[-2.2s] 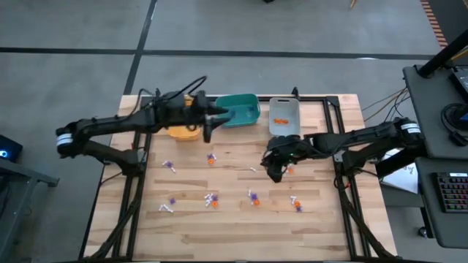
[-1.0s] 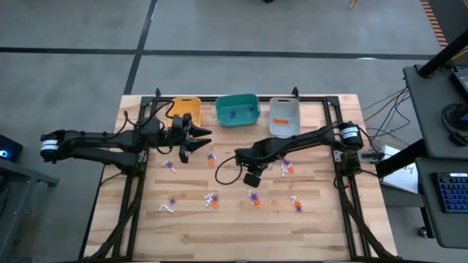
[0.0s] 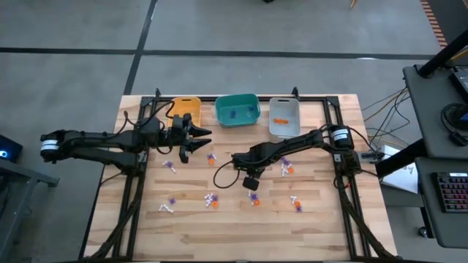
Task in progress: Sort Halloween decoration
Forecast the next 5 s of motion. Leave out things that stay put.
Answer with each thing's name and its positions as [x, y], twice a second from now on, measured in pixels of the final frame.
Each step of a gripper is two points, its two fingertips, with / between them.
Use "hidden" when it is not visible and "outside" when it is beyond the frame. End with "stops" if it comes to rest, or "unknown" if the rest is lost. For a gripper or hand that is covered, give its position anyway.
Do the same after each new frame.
small white bone: hidden hidden [198, 121] [193, 110] [189, 107] [192, 112] hidden [191, 115] stops
robot's left gripper: [212, 133]/[211, 139] [203, 128]/[203, 135] [189, 123]/[188, 131] [189, 123]/[188, 131] [186, 121]/[185, 129] [186, 121]/[186, 129] [187, 121]/[186, 129] [191, 124]/[190, 132] [208, 140]/[208, 146] [209, 161]/[210, 166] [193, 183]/[193, 187]
robot's right gripper: [253, 172]/[253, 172] [244, 163]/[244, 163] [205, 131]/[205, 131] [196, 104]/[196, 104] [192, 105]/[192, 105] [194, 111]/[194, 111] [192, 120]/[193, 118] [199, 121]/[200, 116] [238, 135]/[239, 132] [256, 145]/[256, 142] [264, 148]/[264, 146]

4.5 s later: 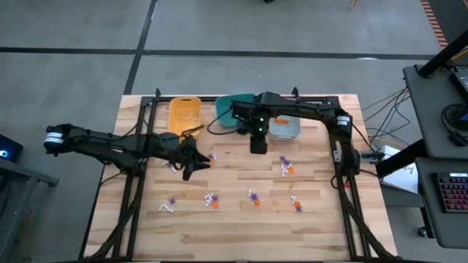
robot's left gripper: [209, 161]/[210, 166] [193, 183]/[193, 187] [174, 179]/[175, 184] [171, 168]/[172, 173] [172, 168]/[173, 173] [174, 169]/[175, 173] [176, 170]/[177, 172] [181, 170]/[181, 170] [191, 156]/[191, 156] [190, 121]/[190, 121] [182, 111]/[182, 111]
robot's right gripper: [256, 145]/[256, 142] [264, 148]/[264, 146] [262, 149]/[262, 147] [261, 150]/[261, 147] [261, 150]/[261, 147] [261, 150]/[261, 147] [261, 150]/[261, 147] [262, 150]/[262, 147] [263, 151]/[263, 148] [270, 153]/[270, 150] [274, 153]/[274, 150]

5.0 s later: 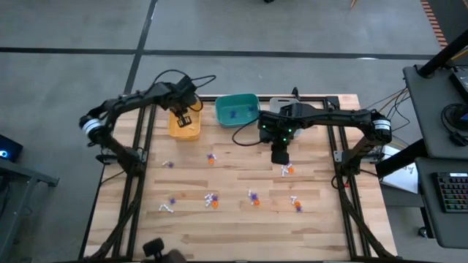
robot's left gripper: [182, 111]/[182, 111] [189, 105]/[189, 105] [185, 107]/[186, 110] [198, 112]/[200, 114] [215, 134]/[216, 137] [218, 145]/[218, 149] [218, 145]/[219, 148] [222, 146]/[223, 150] stops
robot's right gripper: [274, 153]/[274, 150] [274, 152]/[274, 150] [274, 153]/[274, 150] [275, 159]/[275, 157] [277, 155]/[278, 153] [282, 154]/[284, 151] [288, 161]/[290, 159] [281, 154]/[283, 152] [284, 156]/[286, 155] [281, 157]/[283, 155] [278, 159]/[280, 157]

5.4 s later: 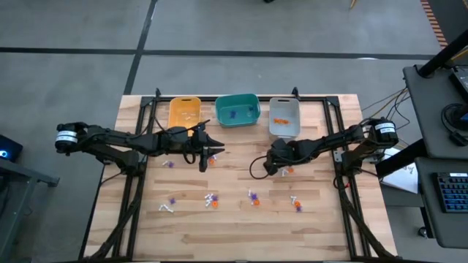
robot's left gripper: [224, 146]/[224, 149] [224, 146]/[224, 149] [225, 145]/[225, 148] [225, 145]/[225, 148] [225, 145]/[225, 148] [225, 145]/[225, 148] [225, 145]/[225, 148] [225, 145]/[225, 148] [234, 148]/[234, 151] [251, 150]/[252, 153] [257, 155]/[257, 158]
robot's right gripper: [275, 159]/[277, 158] [272, 161]/[274, 159] [277, 158]/[282, 155] [274, 162]/[280, 158] [274, 160]/[275, 160] [263, 154]/[264, 153] [279, 160]/[279, 160] [270, 159]/[270, 158] [261, 160]/[262, 159] [270, 162]/[271, 161] [267, 162]/[267, 161]

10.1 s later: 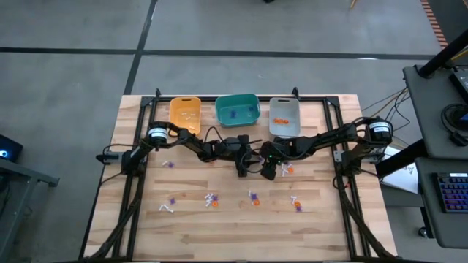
robot's left gripper: [258, 157]/[257, 162] [258, 160]/[258, 160] [257, 157]/[257, 157] [251, 142]/[251, 142] [250, 155]/[250, 155] stops
robot's right gripper: [262, 165]/[265, 158] [262, 165]/[265, 158] [263, 162]/[266, 155] [263, 158]/[266, 150] [259, 162]/[262, 155] [260, 162]/[265, 157] [259, 159]/[264, 154] [259, 159]/[264, 154] [256, 164]/[260, 158] [255, 168]/[256, 160] [255, 166]/[256, 163]

